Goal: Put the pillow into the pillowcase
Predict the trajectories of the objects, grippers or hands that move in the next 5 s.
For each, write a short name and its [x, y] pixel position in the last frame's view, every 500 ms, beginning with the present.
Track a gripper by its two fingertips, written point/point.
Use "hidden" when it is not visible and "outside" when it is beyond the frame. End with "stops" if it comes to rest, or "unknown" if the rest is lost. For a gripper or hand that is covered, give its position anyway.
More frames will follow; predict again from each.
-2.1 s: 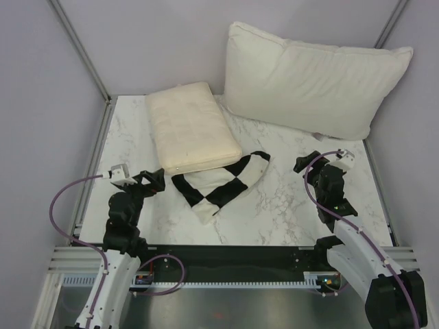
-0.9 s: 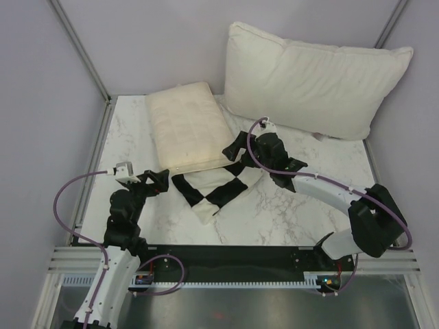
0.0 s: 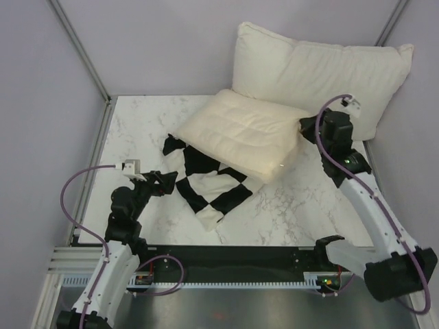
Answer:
small cream quilted pillow: [244, 134] [271, 167] [272, 167] [280, 173] [310, 176] [310, 169] stops
black and white checkered pillowcase: [212, 178] [213, 180] [213, 180] [213, 180] [213, 180] [213, 180] [213, 180] [218, 180] [224, 179] stops
robot's left gripper: [159, 171]/[176, 171] [167, 173]/[183, 174] [168, 173]/[184, 173] [167, 173]/[183, 173] [168, 174]/[184, 173] [160, 173]/[178, 170] [158, 172]/[176, 169] [159, 172]/[177, 170] [163, 174]/[181, 172] [184, 175]/[202, 178] [188, 173]/[206, 176]
robot's right gripper: [303, 120]/[303, 120] [304, 124]/[326, 134] [233, 171]/[255, 162] [252, 170]/[252, 170] [287, 164]/[312, 167] [223, 185]/[242, 172] [220, 185]/[220, 185] [238, 90]/[238, 90] [252, 135]/[270, 134] [253, 148]/[276, 146] [269, 139]/[269, 139]

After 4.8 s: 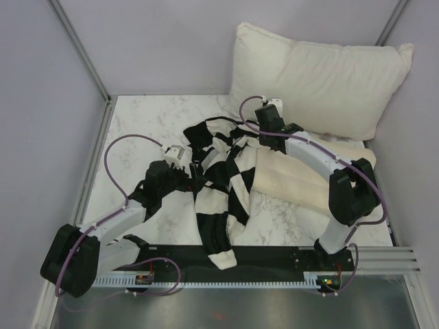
black and white checkered pillowcase: [224, 179] [228, 180] [241, 184] [241, 184] [241, 182] [280, 169] [279, 173] [278, 173] [275, 172] [243, 166] [212, 177]
robot's left gripper: [189, 174]/[207, 178] [188, 172]/[206, 174] [189, 173]/[207, 176] [190, 172]/[208, 176] [191, 171]/[209, 175] [198, 174]/[214, 179] [204, 181]/[219, 182] [224, 195]/[234, 188] [224, 169]/[224, 169] [136, 153]/[136, 153] [108, 169]/[108, 169]
robot's right gripper: [267, 138]/[271, 138] [292, 121]/[292, 121] [305, 134]/[333, 140] [252, 141]/[274, 136] [269, 136]/[269, 136] [341, 112]/[341, 112] [337, 117]/[337, 117] [336, 119]/[336, 119] [338, 120]/[338, 120] [323, 131]/[323, 131] [284, 152]/[284, 152]

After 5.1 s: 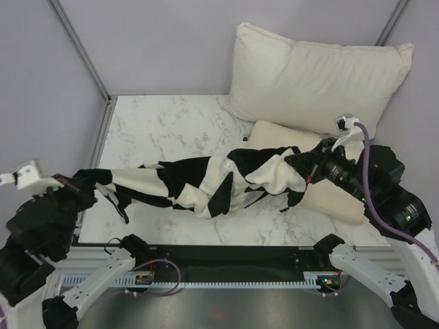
black and white checkered pillowcase: [204, 182] [211, 191] [225, 204] [225, 204] [225, 203] [219, 194] [204, 172] [197, 170] stops
robot's left gripper: [90, 173]/[90, 173] [133, 169]/[133, 169] [138, 163]/[138, 163] [138, 165]/[138, 165] [138, 165]/[138, 165] [121, 167]/[121, 167] [102, 148]/[102, 148] [102, 138]/[120, 123] [162, 164]/[183, 159] [178, 186]/[198, 183] [180, 190]/[195, 188]
robot's right gripper: [287, 157]/[287, 157] [281, 170]/[281, 170] [276, 162]/[298, 162] [245, 173]/[264, 164] [251, 178]/[252, 178] [237, 150]/[237, 150] [235, 106]/[235, 106] [228, 102]/[248, 99] [256, 164]/[272, 160] [236, 184]/[250, 179] [245, 174]/[245, 174]

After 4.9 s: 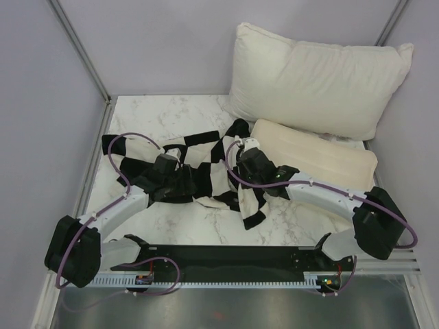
small cream quilted pillow: [310, 169] [310, 169] [310, 169] [310, 169] [318, 167] [346, 175] [374, 177] [374, 139] [346, 114] [315, 163] [324, 166]
black and white checkered pillowcase: [196, 170] [200, 168] [200, 168] [200, 168] [203, 169] [207, 177] [206, 187] stops
robot's left gripper: [180, 190]/[196, 188] [180, 190]/[192, 189] [177, 189]/[188, 187] [177, 186]/[189, 185] [177, 185]/[190, 183] [177, 187]/[190, 186] [174, 192]/[194, 190] [177, 182]/[189, 180] [177, 173]/[186, 171] [178, 170]/[195, 168] [200, 176]/[218, 178]
robot's right gripper: [241, 178]/[241, 178] [281, 164]/[289, 165] [306, 165]/[325, 180] [304, 189]/[311, 210] [316, 190]/[316, 190] [365, 180]/[365, 180] [395, 174]/[395, 174] [384, 127]/[384, 127] [347, 92]/[347, 92] [343, 141]/[357, 157] [271, 167]/[293, 168]

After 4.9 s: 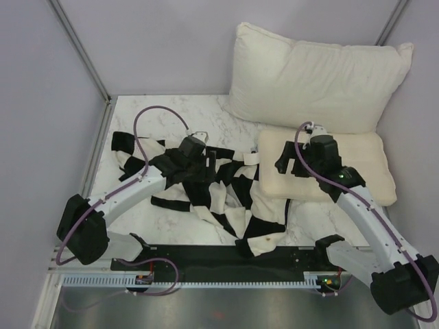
small cream quilted pillow: [324, 166] [324, 166] [325, 167] [321, 169] [313, 180] [304, 190] [288, 188] [284, 181] [283, 178] [285, 179] [288, 181]
black and white checkered pillowcase: [208, 188] [208, 188] [208, 188] [208, 188] [204, 186] [201, 185] [195, 183] [195, 180] [195, 178] [198, 178] [198, 184]
robot's left gripper: [197, 175]/[215, 176] [208, 187]/[227, 190] [216, 192]/[225, 194] [220, 193]/[220, 193] [214, 170]/[214, 170] [213, 172]/[213, 172] [215, 181]/[215, 181] [226, 179]/[226, 179] [235, 185]/[235, 185] [247, 185]/[247, 185] [237, 184]/[245, 185]
robot's right gripper: [276, 164]/[298, 166] [260, 175]/[283, 172] [278, 170]/[278, 170] [283, 175]/[283, 175] [276, 190]/[276, 190] [267, 210]/[267, 210] [242, 196]/[242, 196] [230, 173]/[230, 173] [226, 171]/[226, 171] [240, 157]/[249, 159] [282, 147]/[305, 153]

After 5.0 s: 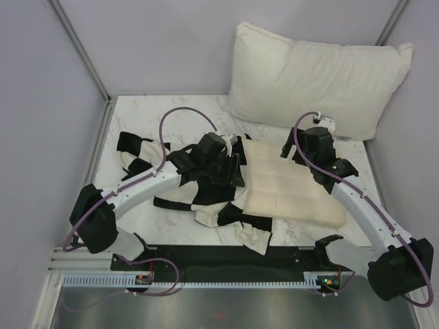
small cream quilted pillow: [288, 181] [288, 181] [288, 180] [254, 194] [257, 197] [257, 197] [252, 198] [248, 200] [247, 199] [250, 197] [252, 197]
black and white checkered pillowcase: [198, 184] [198, 184] [198, 184] [175, 182] [173, 182] [173, 182] [170, 181] [171, 178] [179, 174] [188, 179] [188, 180]
robot's left gripper: [233, 183]/[244, 185] [217, 145]/[238, 148] [227, 146]/[231, 146] [213, 141]/[213, 141] [200, 150]/[217, 154] [209, 139]/[225, 144] [214, 147]/[214, 147] [222, 143]/[222, 143] [247, 158]/[247, 158] [239, 157]/[239, 157] [227, 158]/[227, 158]
robot's right gripper: [284, 148]/[307, 154] [324, 151]/[344, 166] [319, 165]/[323, 169] [289, 184]/[292, 185] [269, 159]/[292, 158] [246, 167]/[265, 162] [250, 166]/[253, 165] [245, 169]/[245, 169] [241, 164]/[241, 164] [246, 161]/[250, 159] [254, 152]/[275, 143]

